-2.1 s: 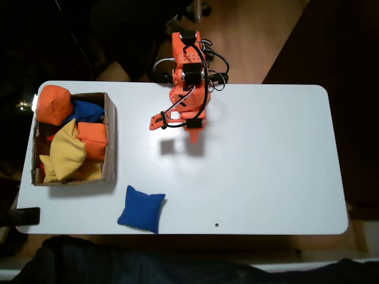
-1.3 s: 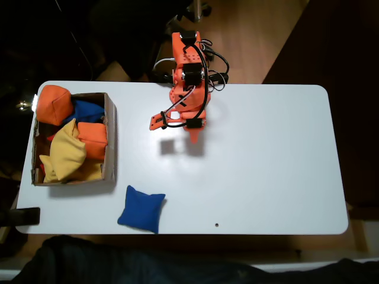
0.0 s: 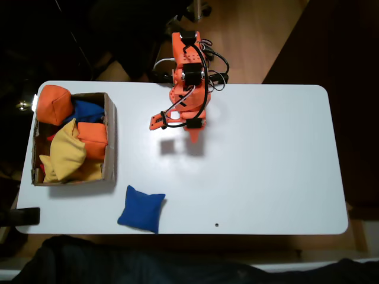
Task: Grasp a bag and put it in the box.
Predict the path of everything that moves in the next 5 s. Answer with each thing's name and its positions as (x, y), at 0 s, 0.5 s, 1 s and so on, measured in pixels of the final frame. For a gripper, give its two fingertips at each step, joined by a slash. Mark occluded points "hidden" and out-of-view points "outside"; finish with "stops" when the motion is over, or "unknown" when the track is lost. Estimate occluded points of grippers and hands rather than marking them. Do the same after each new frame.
gripper: (194, 142)/(194, 142) (194, 142)/(194, 142) (194, 142)/(194, 142) (194, 142)/(194, 142) (193, 143)/(193, 143) (191, 149)/(191, 149) (188, 154)/(188, 154) (178, 167)/(178, 167) (163, 182)/(163, 182) (157, 188)/(157, 188) (149, 188)/(149, 188)

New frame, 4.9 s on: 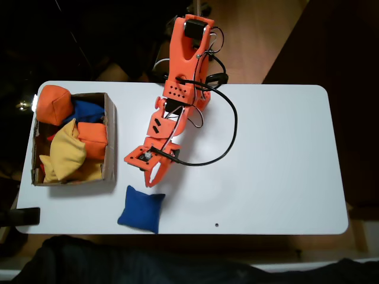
gripper: (150, 188)/(150, 188) (147, 186)/(147, 186) (145, 188)/(145, 188) (147, 190)/(147, 190) (152, 188)/(152, 188) (153, 187)/(153, 187) (148, 187)/(148, 187) (144, 188)/(151, 196) (137, 191)/(150, 207) (129, 191)/(148, 208) (127, 196)/(147, 210)

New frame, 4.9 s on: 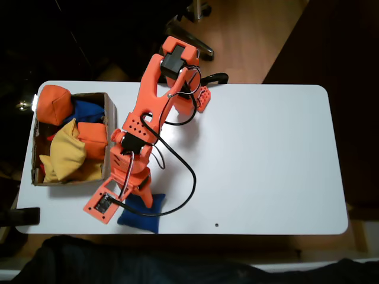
gripper: (127, 196)/(148, 210) (127, 198)/(148, 211) (125, 200)/(147, 213) (124, 199)/(149, 215) (127, 197)/(151, 212) (126, 200)/(150, 215) (126, 200)/(151, 216) (128, 201)/(152, 215) (131, 200)/(155, 214) (132, 200)/(155, 214) (132, 200)/(151, 211)

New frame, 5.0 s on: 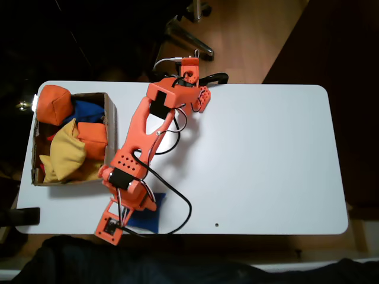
blue bean bag: (142, 210) (139, 208) (134, 206) (133, 201) (140, 199) stops
gripper: (132, 200)/(151, 211) (133, 200)/(146, 207) (133, 199)/(137, 201) (136, 195)/(137, 195) (146, 194)/(146, 194) (148, 192)/(149, 192) (145, 189)/(145, 189) (142, 184)/(149, 188) (134, 182)/(156, 195) (134, 179)/(159, 192) (128, 183)/(153, 197)

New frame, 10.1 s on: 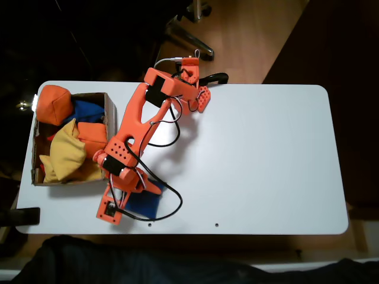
blue bean bag: (142, 198) (142, 198) (137, 199) (133, 199) (129, 199) (129, 200) (134, 201) (142, 204) (149, 207) stops
gripper: (131, 184)/(159, 196) (130, 185)/(155, 194) (129, 187)/(147, 194) (127, 188)/(137, 192) (127, 191)/(132, 193) (129, 193)/(133, 195) (135, 195)/(139, 197) (144, 196)/(148, 198) (150, 197)/(153, 200) (152, 195)/(155, 198) (150, 193)/(153, 196)

